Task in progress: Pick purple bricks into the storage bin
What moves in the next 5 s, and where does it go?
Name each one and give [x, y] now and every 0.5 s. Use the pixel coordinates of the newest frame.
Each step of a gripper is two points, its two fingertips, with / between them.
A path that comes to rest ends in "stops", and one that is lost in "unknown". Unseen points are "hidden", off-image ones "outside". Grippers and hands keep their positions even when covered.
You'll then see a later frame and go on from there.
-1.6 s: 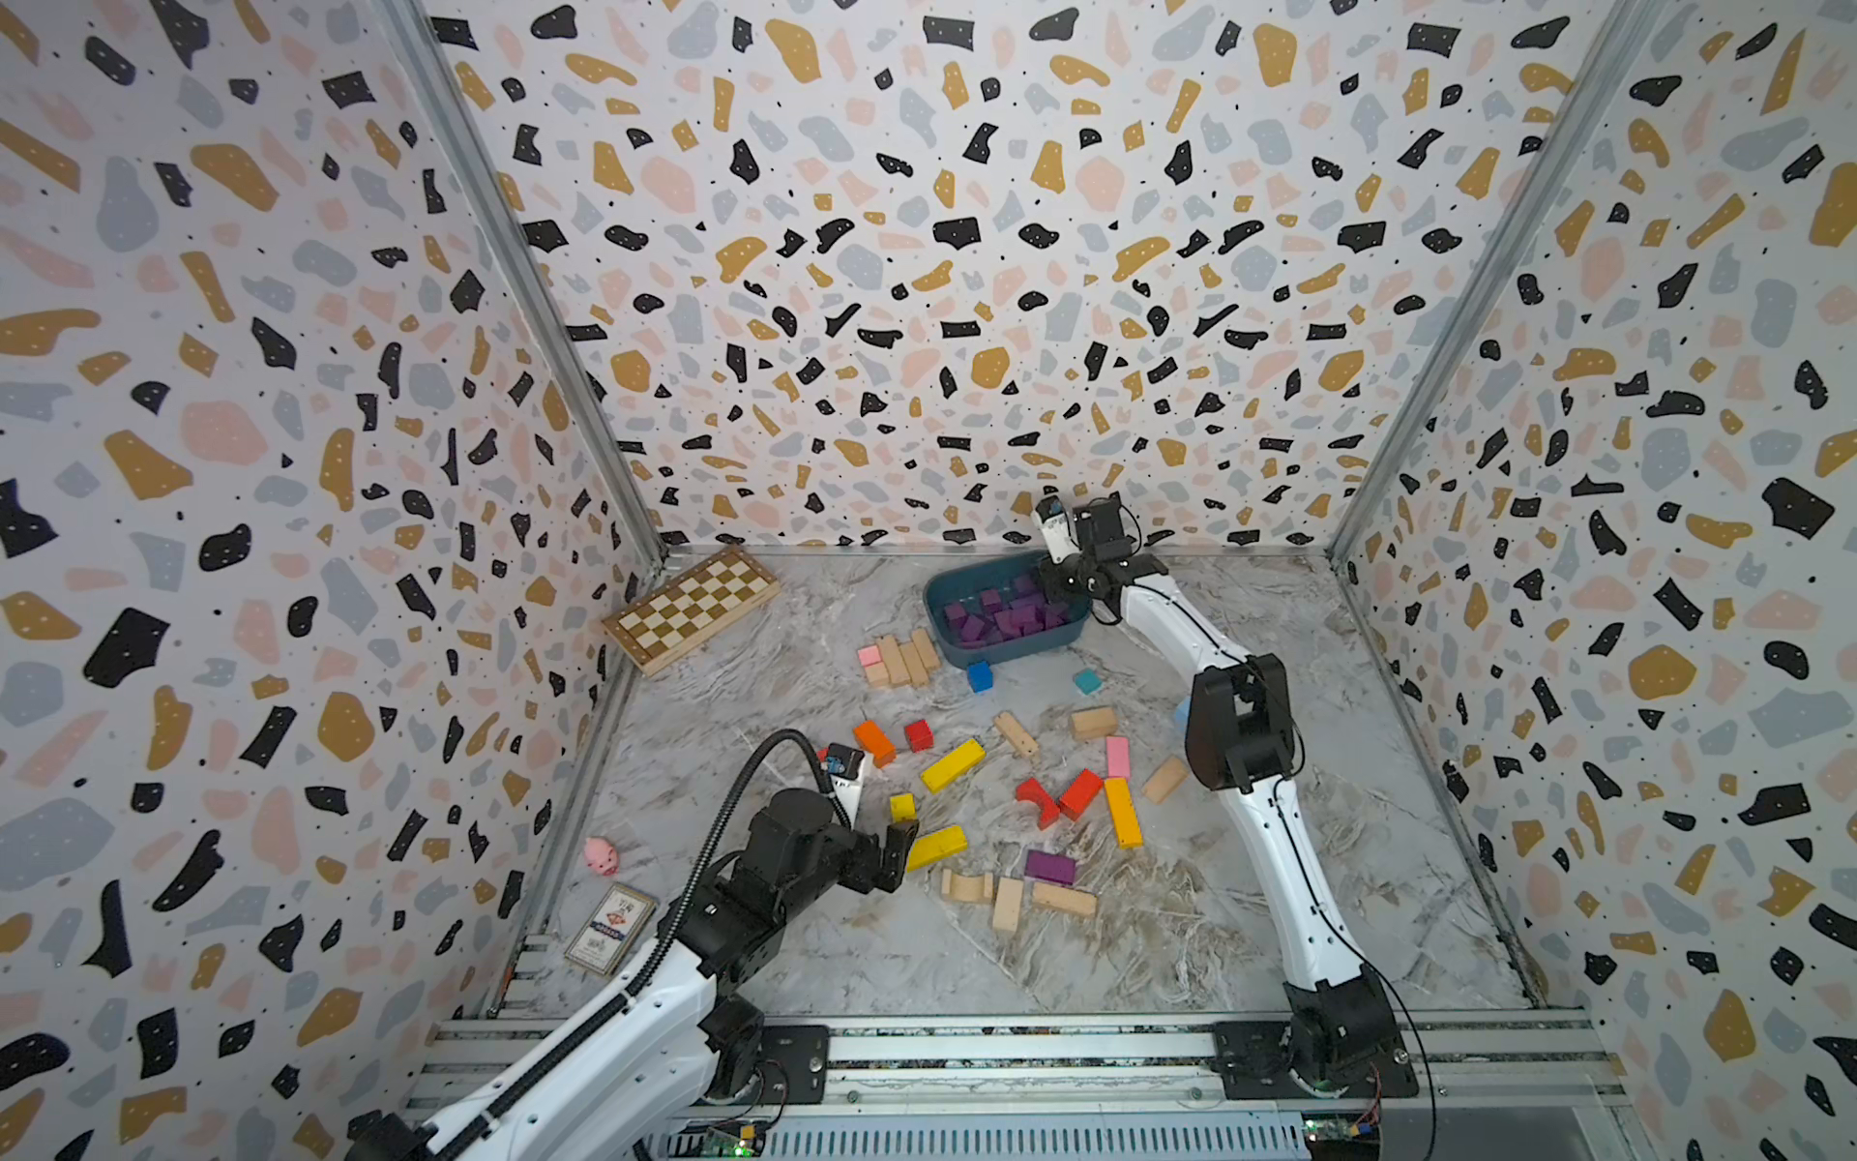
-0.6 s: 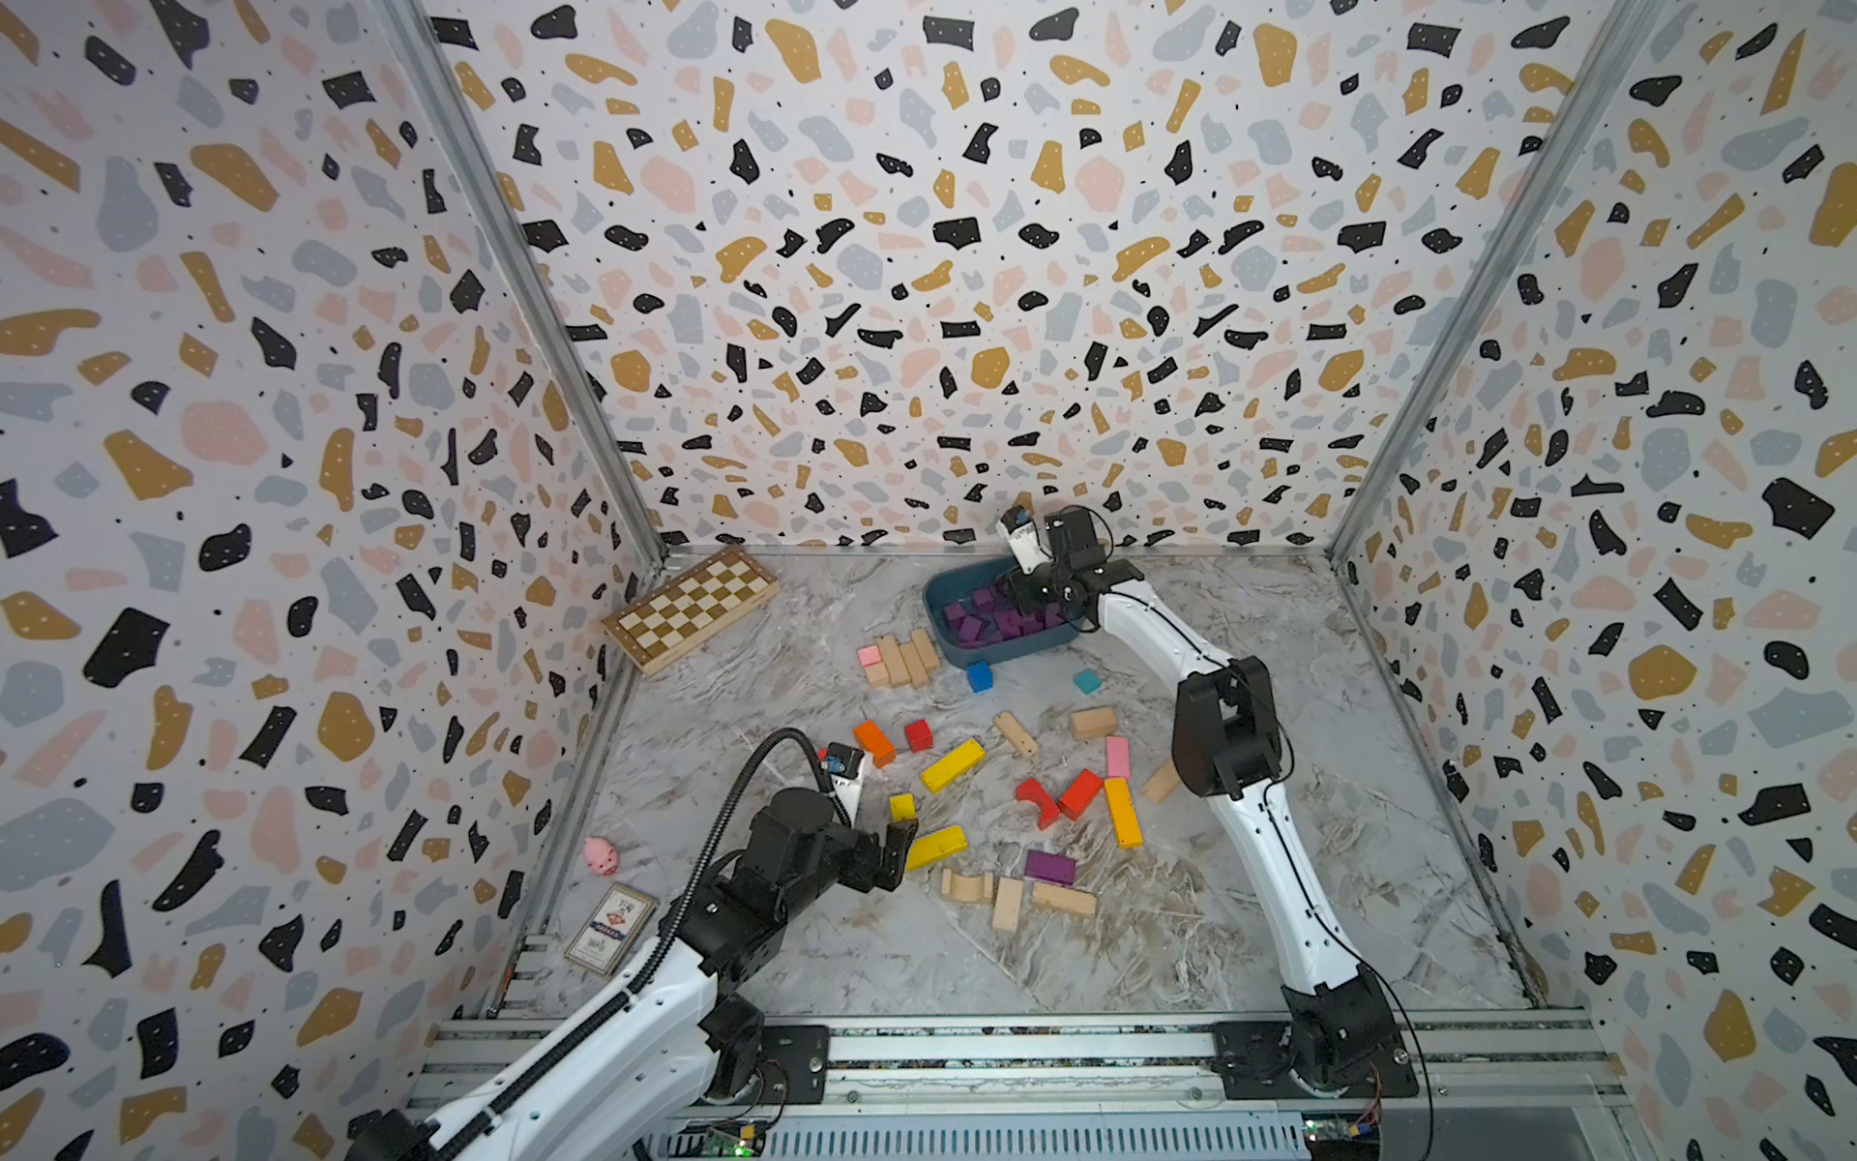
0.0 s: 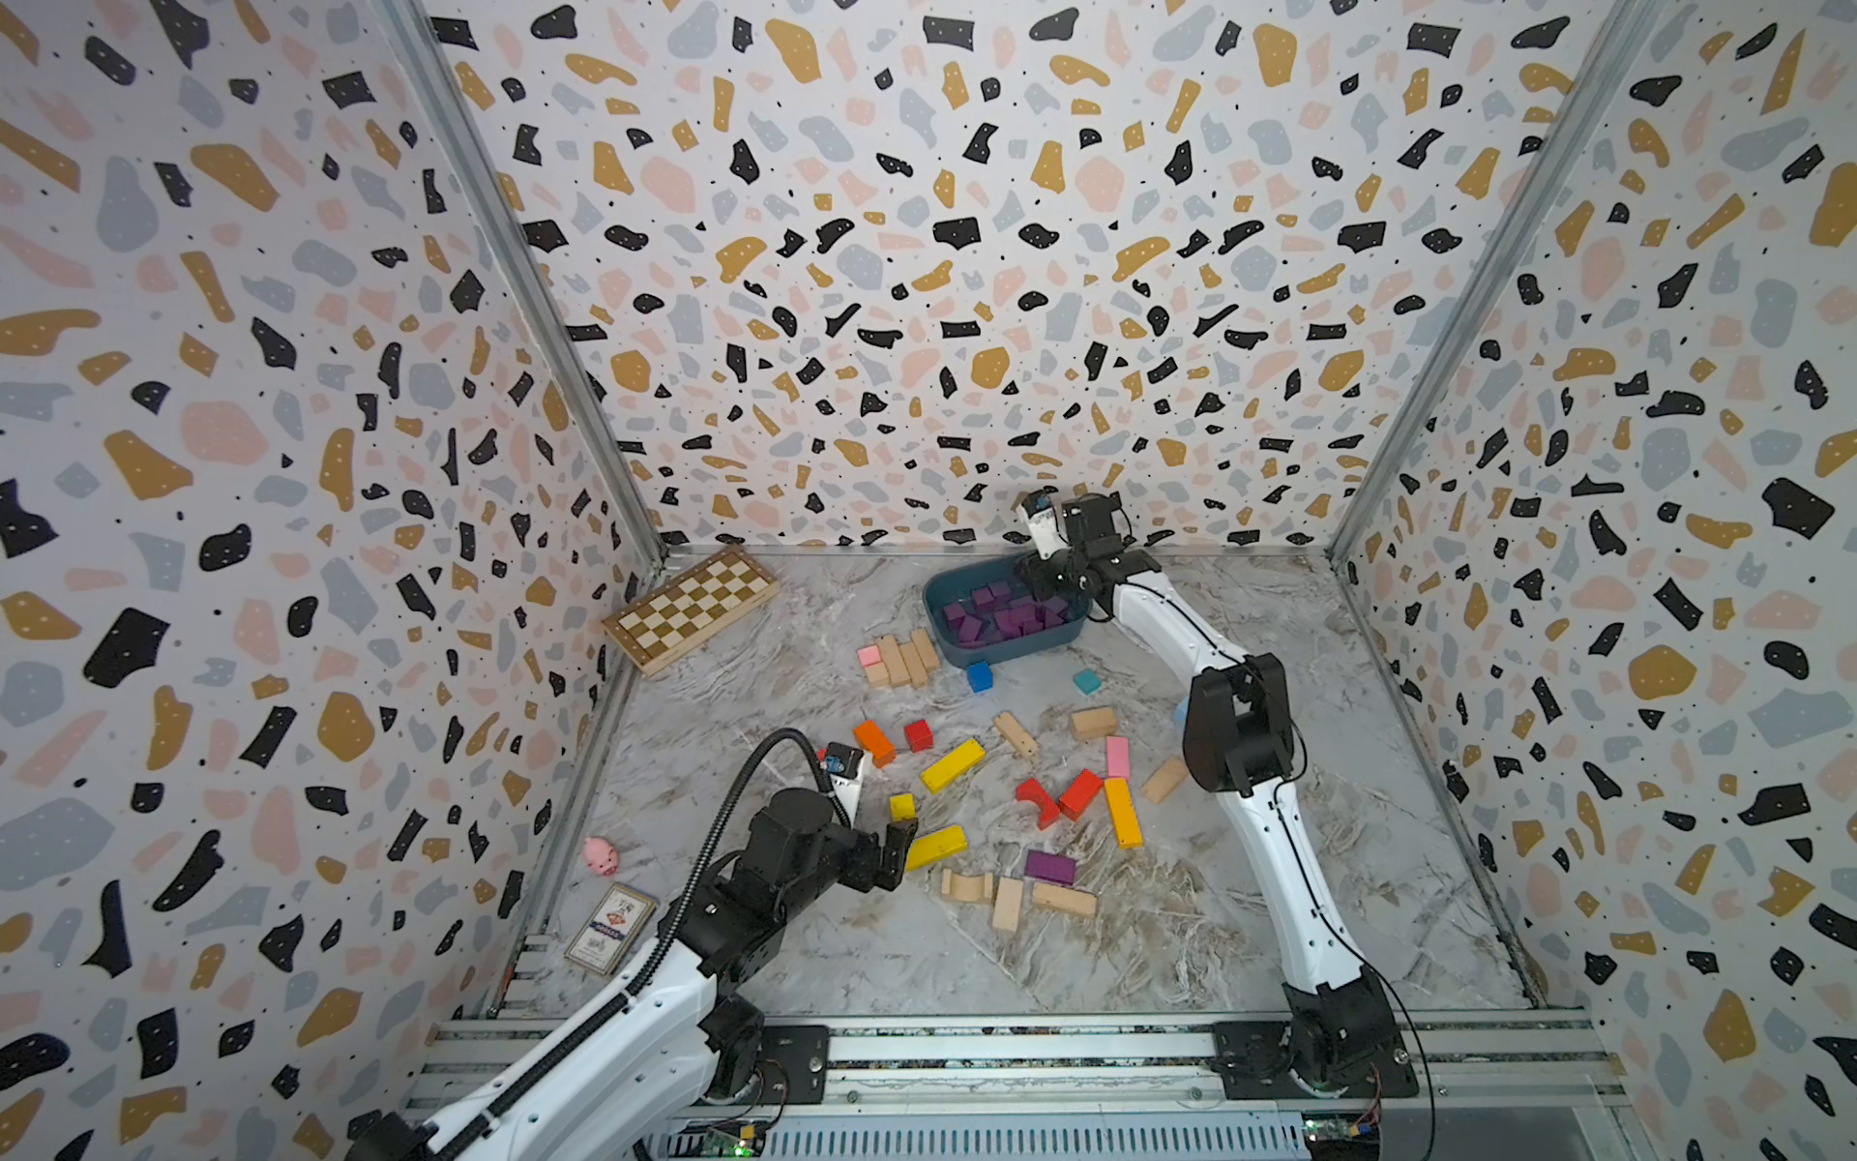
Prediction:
right gripper: [1021, 586]/[1033, 575] [1018, 590]/[1033, 575] [1014, 592]/[1033, 575] [1013, 596]/[1035, 577] [1016, 629]/[1042, 605] [1024, 703]/[1043, 673] [1031, 791]/[1040, 754] [1039, 879]/[1037, 835] [1033, 918]/[1030, 871] [1018, 916]/[1020, 868] [1014, 908]/[1016, 860]

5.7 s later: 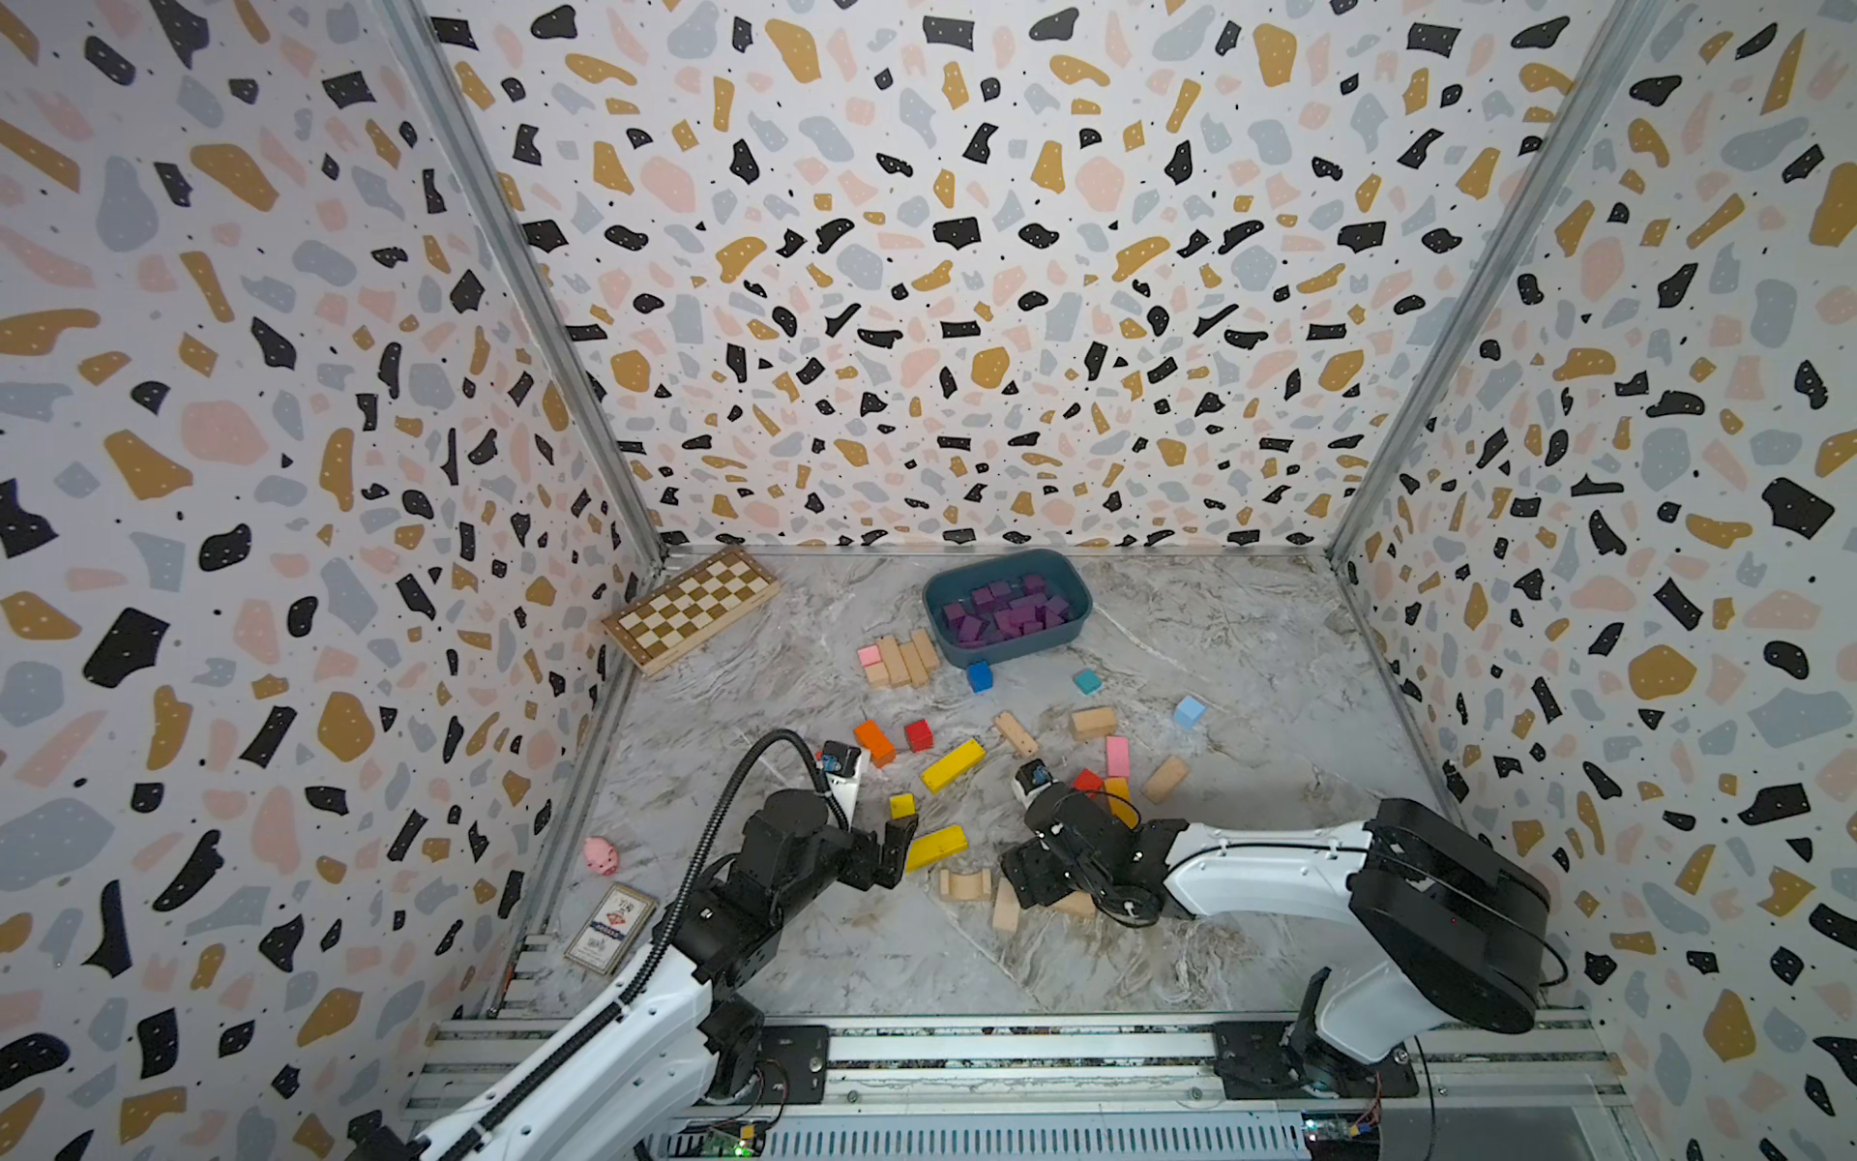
right gripper: [1018, 900]/[1018, 853] [1024, 892]/[1024, 853] [1024, 888]/[1024, 853] [1024, 878]/[1023, 843] [1029, 868]/[1026, 833] [1033, 737]/[1034, 708] [1028, 622]/[1034, 599] [1011, 586]/[1022, 568] [1007, 610]/[1018, 592] [993, 624]/[1004, 604] [984, 620]/[999, 596]

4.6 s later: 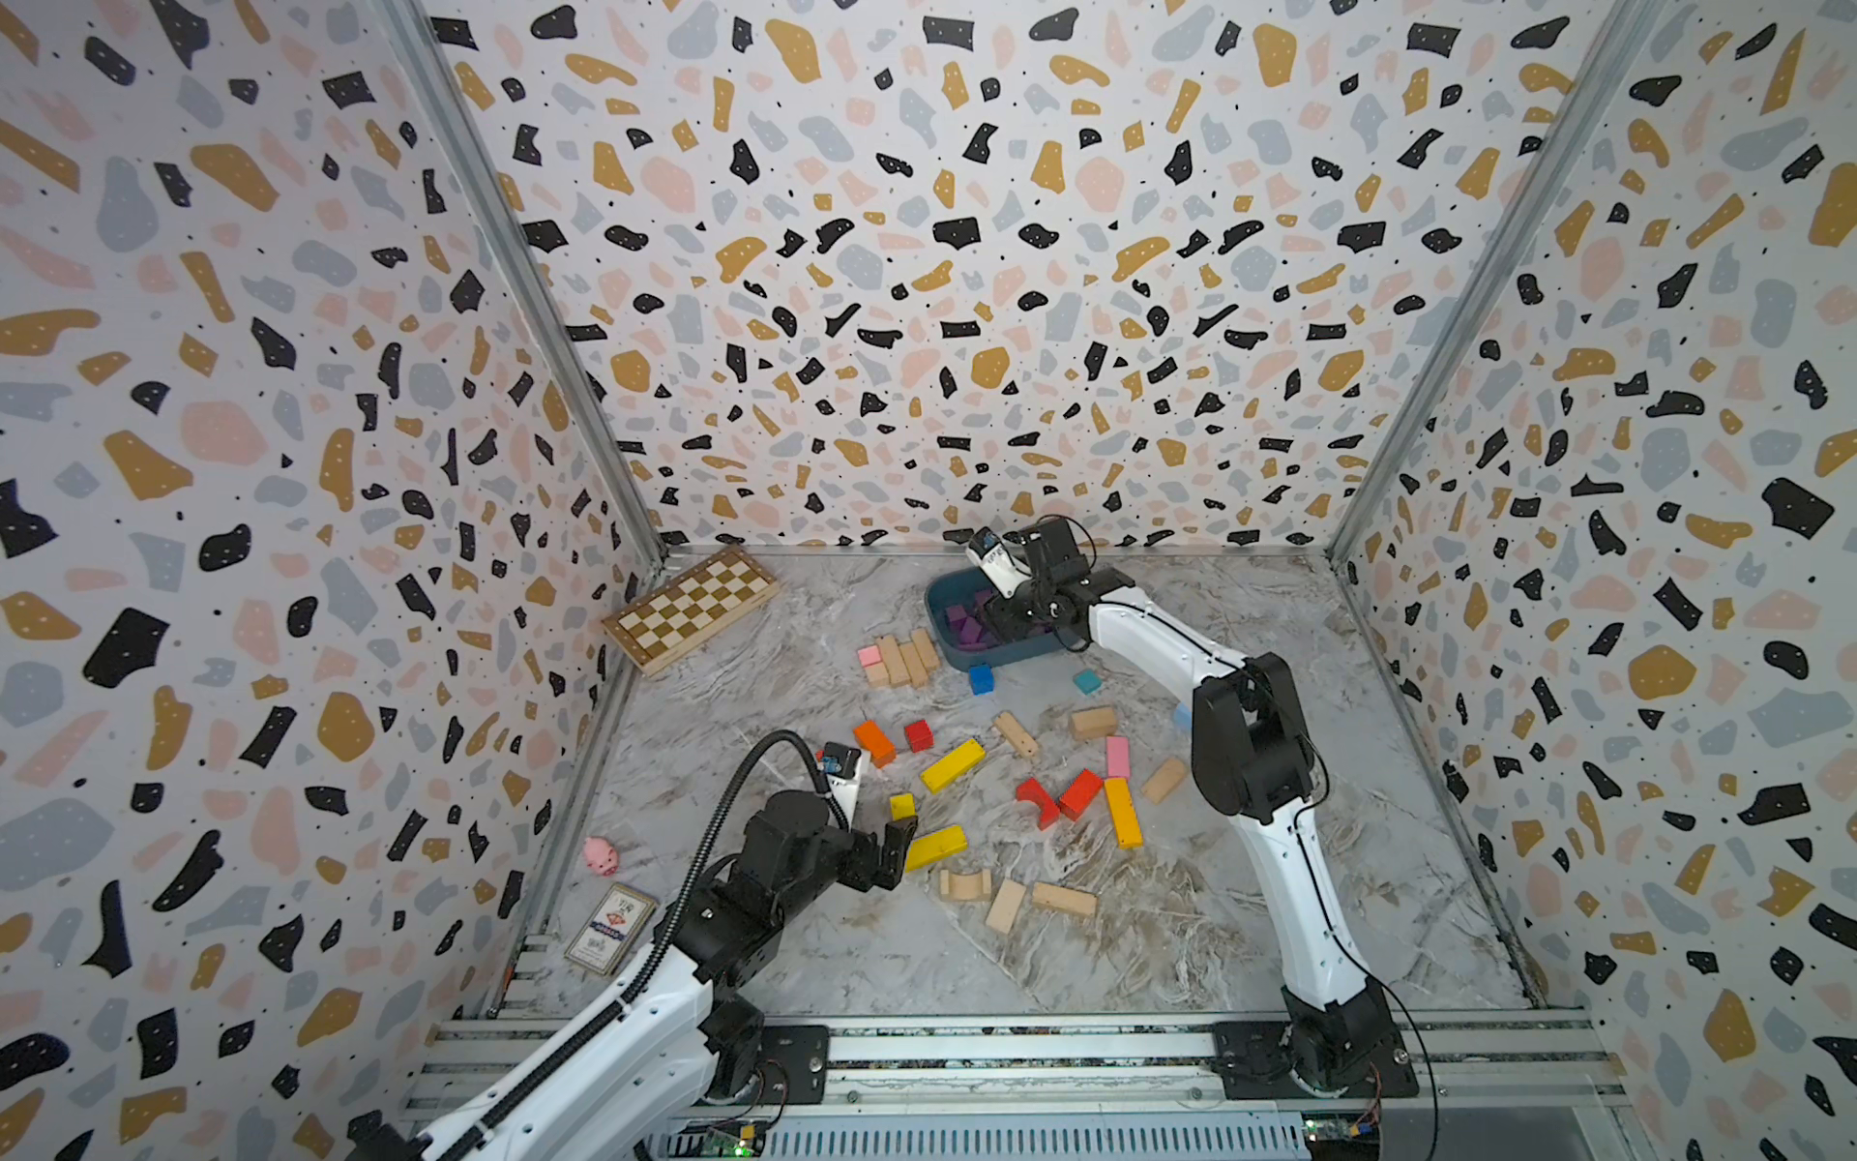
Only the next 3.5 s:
left gripper: [873, 816]/[911, 824] [873, 816]/[911, 824] [873, 816]/[911, 824] [827, 759]/[887, 765] [726, 764]/[806, 760] [707, 756]/[811, 747] [691, 740]/[792, 726] [696, 740]/[801, 726]
right gripper: [984, 624]/[995, 604] [984, 619]/[1000, 593] [984, 624]/[1004, 595] [1095, 643]/[1109, 606] [1170, 761]/[1172, 714] [1186, 756]/[1256, 745] [1213, 737]/[1297, 734] [1207, 726]/[1303, 723]

